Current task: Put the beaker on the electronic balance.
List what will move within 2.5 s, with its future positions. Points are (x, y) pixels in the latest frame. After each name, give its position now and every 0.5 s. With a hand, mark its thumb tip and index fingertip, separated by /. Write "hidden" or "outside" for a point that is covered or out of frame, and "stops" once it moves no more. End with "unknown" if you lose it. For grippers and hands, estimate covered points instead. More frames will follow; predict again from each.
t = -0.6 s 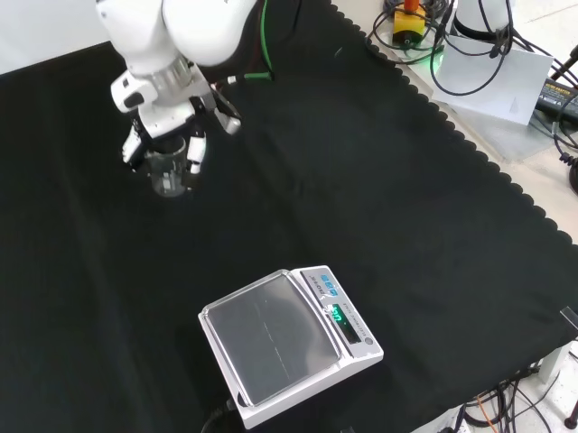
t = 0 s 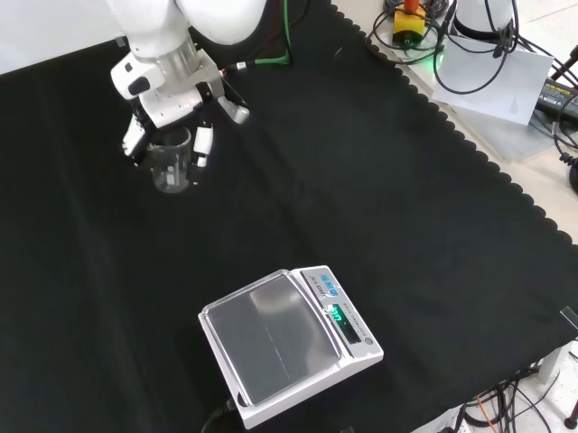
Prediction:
clear glass beaker: (170, 160) (209, 210) (252, 254) (282, 288) (291, 301) (294, 302)
five-fingered robot hand: (194, 180)/(146, 165) (238, 225)/(185, 218) (281, 263)/(232, 270) (311, 294)/(266, 309) (321, 307)/(273, 326) (326, 309)/(271, 332)

